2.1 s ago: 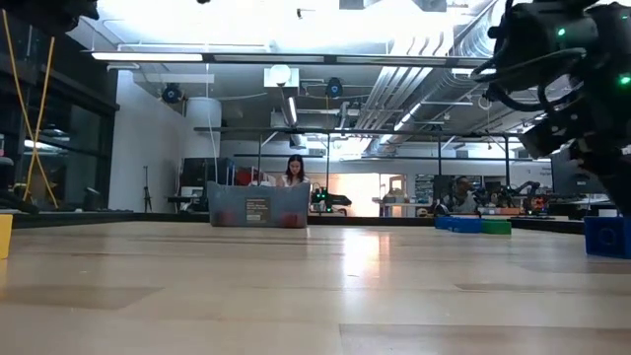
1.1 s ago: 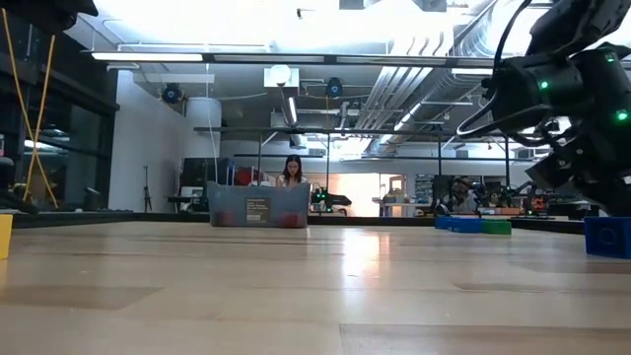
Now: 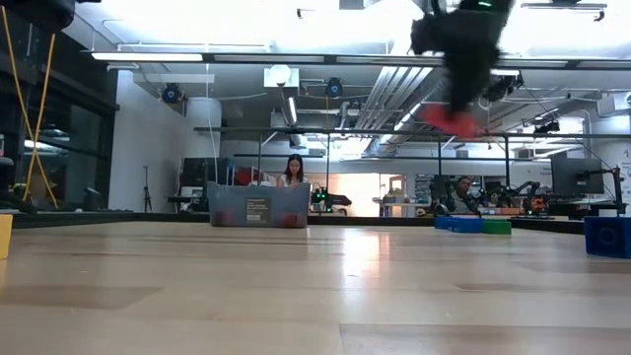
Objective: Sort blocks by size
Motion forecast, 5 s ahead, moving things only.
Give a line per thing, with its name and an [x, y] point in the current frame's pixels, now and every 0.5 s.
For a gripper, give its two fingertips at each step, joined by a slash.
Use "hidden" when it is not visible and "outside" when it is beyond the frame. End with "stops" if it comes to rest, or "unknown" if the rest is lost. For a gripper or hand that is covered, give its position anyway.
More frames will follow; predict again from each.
red-orange block: [449, 120] [326, 106] [287, 133] hidden hidden hidden hidden hidden hidden hidden hidden
yellow block: [4, 236] [4, 236] [4, 236] [4, 236] [4, 235] [3, 234] [1, 233] [25, 185] [209, 106] [313, 106] [301, 123]
robot's left gripper: outside outside [229, 127]/[237, 83] [244, 153]/[263, 117] [128, 176]/[121, 133] outside outside outside [320, 66]/[322, 56] [324, 101]/[329, 99] [308, 121]/[312, 117]
robot's right gripper: [444, 122]/[446, 126] [317, 103]/[328, 112] [278, 126]/[288, 134] [274, 113]/[281, 124] [306, 45]/[311, 63] outside outside outside outside outside outside

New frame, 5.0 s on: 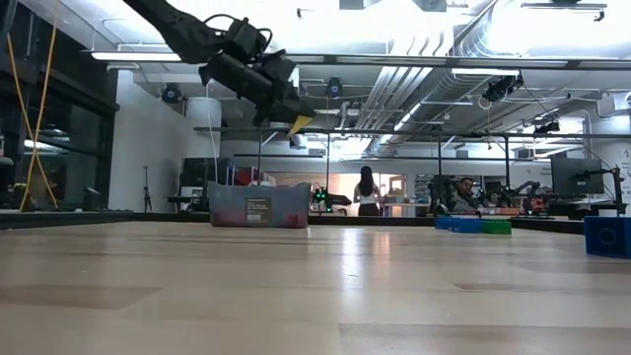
yellow block: [301, 123] [302, 128] [299, 129] [297, 130] [291, 136] [284, 151] [281, 192] [281, 217] stops
robot's left gripper: [308, 121]/[312, 117] [310, 127]/[314, 121] [309, 126]/[314, 120] [304, 129]/[309, 124] [301, 130]/[307, 125] [287, 145]/[294, 140] [283, 150]/[294, 143] [283, 150]/[294, 143] [283, 150]/[294, 143] [283, 150]/[294, 142] [281, 157]/[292, 149]
robot's right gripper: outside outside outside outside/[450, 2] outside/[450, 2] outside/[450, 3] outside/[452, 2] outside outside [458, 59]/[474, 60] outside/[616, 134]

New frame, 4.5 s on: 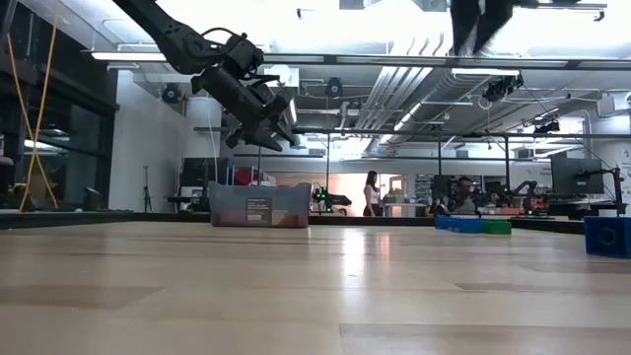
small blue block: hidden hidden hidden hidden [588, 173] [468, 154] [310, 130] hidden hidden hidden hidden
robot's left gripper: [283, 150]/[294, 142] [281, 157]/[292, 149] [282, 157]/[293, 148] [283, 156]/[293, 148] [291, 139]/[300, 129] [273, 41]/[278, 29] [282, 13]/outside stops
robot's right gripper: [458, 59]/[474, 60] outside/[616, 134] outside/[629, 200] outside outside/[621, 231] [418, 139]/[415, 136] [288, 143]/[293, 145] [275, 142]/[287, 151] [393, 112]/[401, 129] [479, 129]/[498, 149] [567, 201]/[590, 199]

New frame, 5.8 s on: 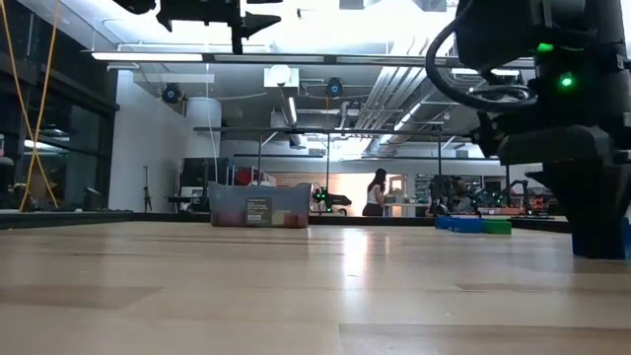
square blue block: [601, 238] [462, 182] [323, 126] hidden hidden hidden hidden hidden hidden hidden hidden
robot's right gripper: [587, 250]/[602, 243] [354, 166]/[363, 167] [297, 106]/[302, 111] [258, 123]/[276, 139] [309, 101]/[323, 116] [583, 91]/outside outside outside [559, 235]/[618, 241] [483, 168]/[534, 175] [481, 230]/[540, 233]

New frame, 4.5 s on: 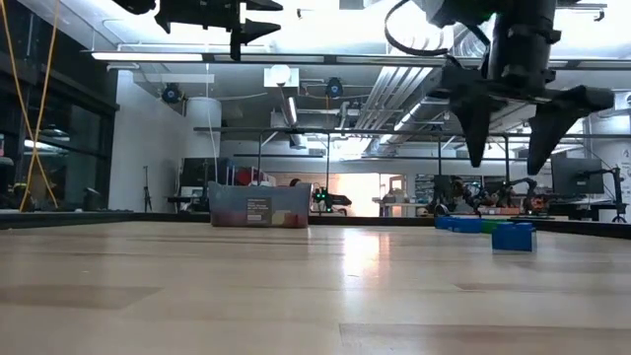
long blue block: [514, 237] [513, 237] [510, 232] [549, 122] [586, 30] hidden hidden hidden hidden hidden hidden
robot's left gripper: [281, 27]/[283, 10] [281, 27]/[283, 10] [280, 27]/[282, 11] [277, 35]/[280, 20] [277, 36]/[281, 19] [285, 31]/[288, 13] [284, 33]/[288, 15] [288, 44]/[292, 27] [293, 47]/[297, 30] stops
robot's right gripper: [479, 168]/[532, 174] [479, 234]/[539, 237] [491, 238]/[527, 236] [504, 135]/[520, 136] outside outside outside [502, 121]/[536, 123] [485, 198]/[518, 201] [498, 220]/[524, 219] [493, 220]/[508, 220]

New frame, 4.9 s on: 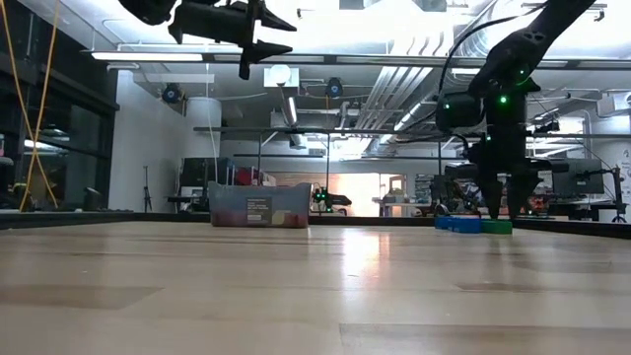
green block: [497, 227] [486, 229] [481, 230] [479, 230] [479, 230] [479, 230] [479, 230] [479, 230] [479, 230] [457, 215] [348, 143]
robot's right gripper: [496, 220]/[512, 219] [486, 221]/[501, 221] [477, 200]/[490, 203] [483, 194]/[482, 195] [489, 229]/[479, 223] [484, 228]/[473, 223] [484, 228]/[473, 223] [484, 228]/[473, 223] [495, 241]/[479, 236] [478, 241]/[471, 238] [335, 141]/[342, 144]

